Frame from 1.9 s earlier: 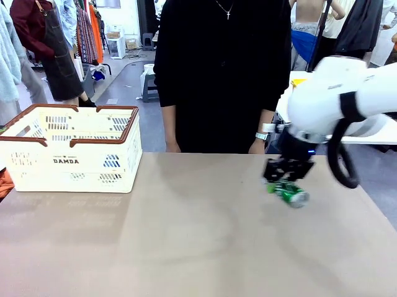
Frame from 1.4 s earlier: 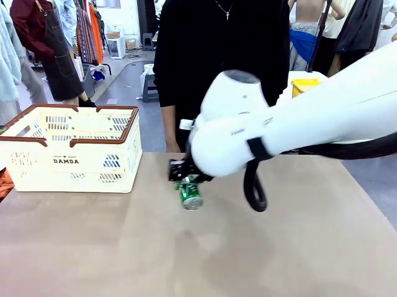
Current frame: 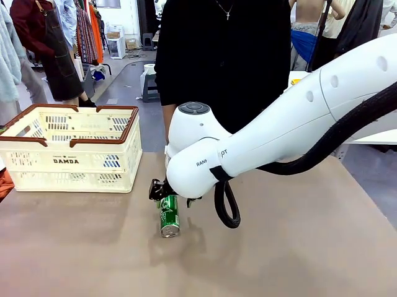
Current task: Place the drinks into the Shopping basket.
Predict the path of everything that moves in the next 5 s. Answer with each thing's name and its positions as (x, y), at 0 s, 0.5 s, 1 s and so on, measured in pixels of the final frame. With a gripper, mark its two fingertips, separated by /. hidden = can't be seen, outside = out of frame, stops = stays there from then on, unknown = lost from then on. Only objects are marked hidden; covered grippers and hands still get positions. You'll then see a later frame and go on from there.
robot's left gripper: outside/(4, 127) outside/(4, 127) outside/(4, 127) outside/(4, 127) outside/(4, 127) outside/(4, 127) (75, 97)/(56, 122) (161, 162)/(129, 167) (174, 187)/(144, 186) (173, 188)/(142, 188) (178, 200)/(148, 201)
robot's right gripper: (188, 206)/(159, 205) (194, 193)/(165, 192) (307, 201)/(282, 192) (355, 183)/(357, 158) (342, 171)/(350, 145) stops

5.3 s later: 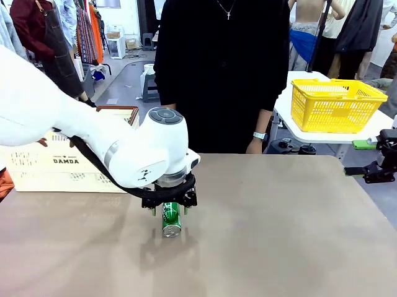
green drink can: (171, 214) (171, 214) (171, 214) (170, 211) (157, 180) (152, 174) (133, 149) (97, 109) (84, 108) (87, 115) (88, 138)
robot's left gripper: (185, 210)/(156, 211) (185, 210)/(157, 210) (181, 212)/(161, 212) (180, 211)/(163, 211) (172, 177)/(153, 174) (166, 174)/(146, 171) (153, 149)/(133, 148) (109, 106)/(91, 107) (96, 113)/(78, 113) (101, 113)/(84, 113) (109, 133)/(94, 131)

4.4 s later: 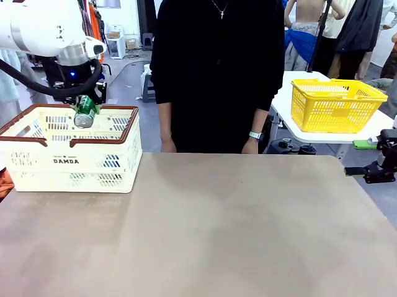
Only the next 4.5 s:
green drink can: (86, 110) (88, 133) (89, 156) (90, 160) (92, 166) stops
robot's left gripper: (98, 113)/(81, 112) (110, 128)/(95, 125) (101, 149)/(86, 146) (102, 151)/(87, 150) (107, 146)/(83, 145) (108, 130)/(82, 131) (105, 91)/(82, 108) (32, 111)/(36, 141) (16, 138)/(23, 164) (15, 134)/(22, 161)

